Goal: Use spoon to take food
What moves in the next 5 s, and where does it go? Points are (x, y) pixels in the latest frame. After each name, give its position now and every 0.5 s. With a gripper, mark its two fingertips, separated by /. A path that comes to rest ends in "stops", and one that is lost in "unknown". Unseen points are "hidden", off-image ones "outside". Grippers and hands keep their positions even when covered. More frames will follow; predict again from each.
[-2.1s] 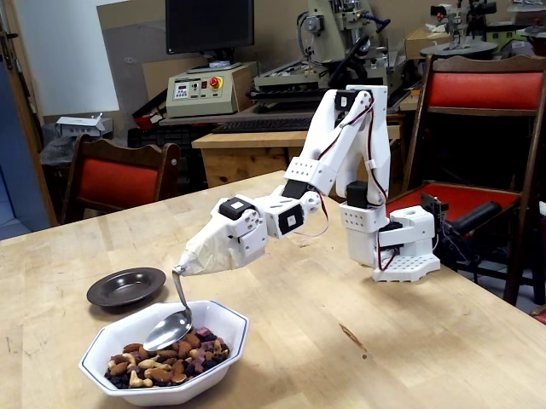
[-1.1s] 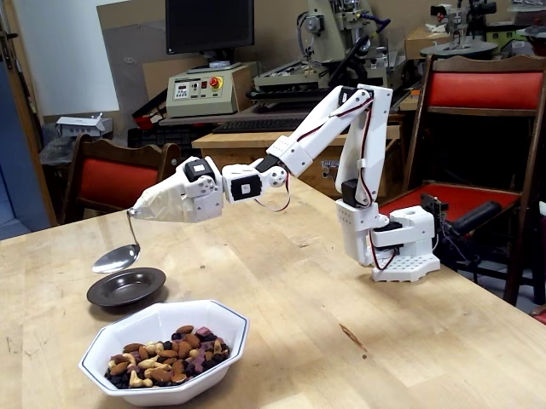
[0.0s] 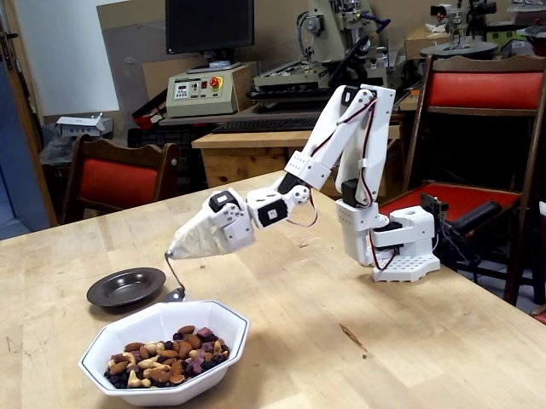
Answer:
bent metal spoon: (171, 291) (162, 287) (160, 285) (151, 277) (137, 264) (138, 268) (149, 282) (173, 305) (186, 316) (186, 315) (180, 312)
gripper: (168, 252)/(168, 252) (164, 242)/(164, 242) (164, 242)/(164, 242) (162, 237)/(162, 237) (139, 198)/(139, 198) (160, 220)/(160, 220) (160, 220)/(160, 220) (189, 264)/(189, 264) stops

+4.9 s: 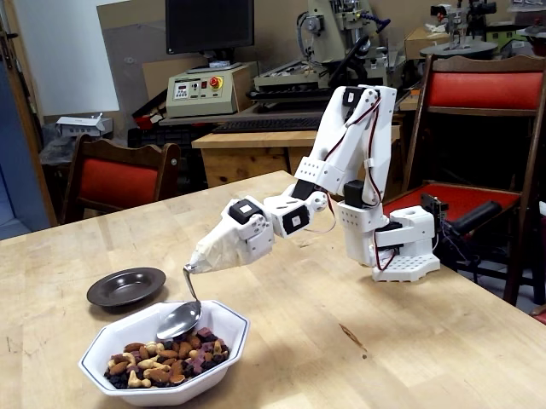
bent metal spoon: (182, 313) (175, 308) (168, 314) (156, 314) (152, 314) (163, 320) (171, 323) (172, 324) (172, 325) (171, 322) (169, 320)
gripper: (189, 265)/(189, 265) (188, 264)/(188, 264) (182, 267)/(182, 267) (160, 264)/(160, 264) (160, 264)/(160, 264) (183, 288)/(183, 288) stops

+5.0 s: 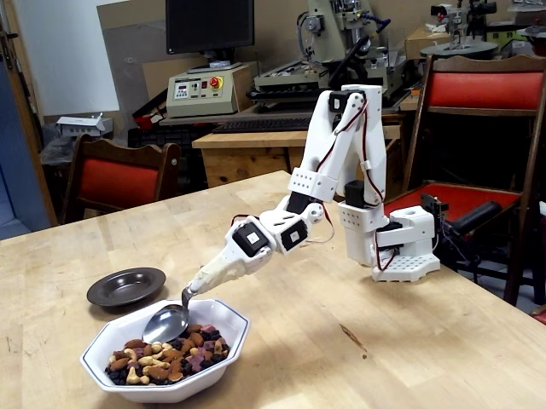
bent metal spoon: (169, 320) (179, 325) (188, 330) (197, 331) (200, 329) (182, 315) (165, 301) (155, 290) (148, 281) (145, 269) (144, 258)
small portion of mixed nuts: (186, 346) (186, 348) (186, 350) (189, 350) (188, 347) (170, 329) (154, 313) (143, 302) (135, 291) (132, 278) (133, 266)
gripper: (186, 290)/(186, 290) (198, 298)/(198, 298) (215, 306)/(215, 306) (216, 307)/(216, 307) (210, 284)/(210, 284) (202, 262)/(202, 262) (177, 247)/(177, 247) (165, 239)/(165, 239) (157, 231)/(157, 231) (151, 222)/(151, 222) (150, 212)/(150, 212)

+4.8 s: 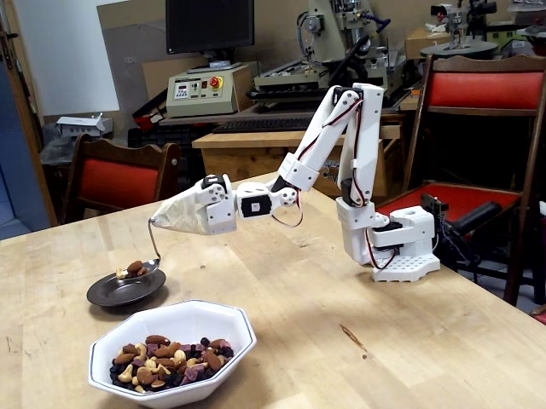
bent metal spoon: (143, 262) (146, 252) (146, 240) (137, 231) (137, 231) (141, 242) (144, 252) (145, 258) (134, 251) (131, 248) (131, 245)
small portion of mixed nuts: (131, 270) (134, 259) (134, 248) (126, 238) (126, 238) (130, 248) (134, 259) (134, 266) (123, 258) (119, 255) (121, 253)
gripper: (150, 217)/(150, 217) (152, 205)/(152, 205) (150, 199)/(150, 199) (145, 190)/(145, 190) (145, 190)/(145, 190) (146, 199)/(146, 199) (146, 208)/(146, 208) (146, 211)/(146, 211) (134, 208)/(134, 208) stops

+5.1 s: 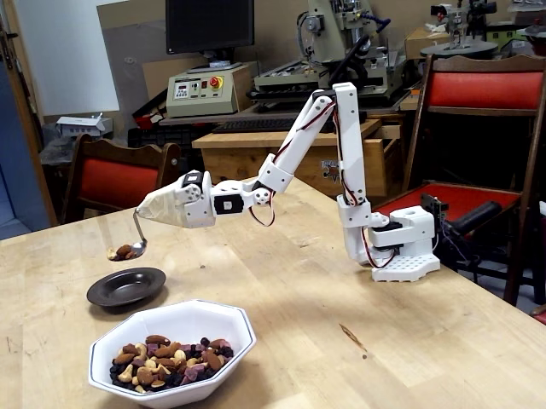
bent metal spoon: (131, 245) (132, 239) (136, 237) (156, 252) (155, 252) (152, 248) (150, 253) (150, 264) (149, 274) (142, 271) (133, 263)
small portion of mixed nuts: (122, 252) (123, 250) (125, 260) (129, 288) stops
gripper: (134, 208)/(134, 208) (134, 208)/(134, 208) (134, 207)/(134, 207) (153, 230)/(153, 230) (153, 230)/(153, 230) (152, 229)/(152, 229) (150, 240)/(150, 240) (150, 241)/(150, 241) (150, 242)/(150, 242) (138, 222)/(138, 222) (138, 222)/(138, 222)

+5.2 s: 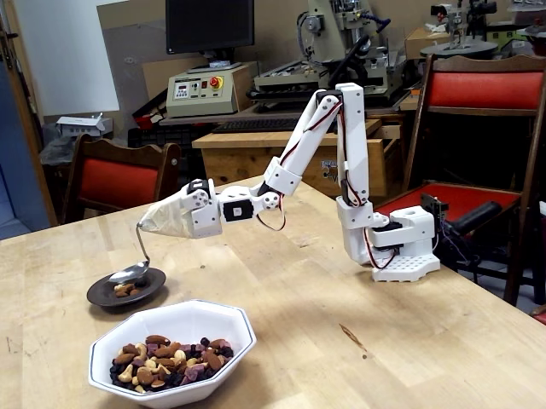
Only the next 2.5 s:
bent metal spoon: (133, 265) (144, 263) (159, 255) (166, 242) (166, 251) (172, 262)
gripper: (137, 222)/(137, 222) (137, 222)/(137, 222) (170, 213)/(170, 213) (176, 197)/(176, 197) (180, 204)/(180, 204) (180, 204)/(180, 204)

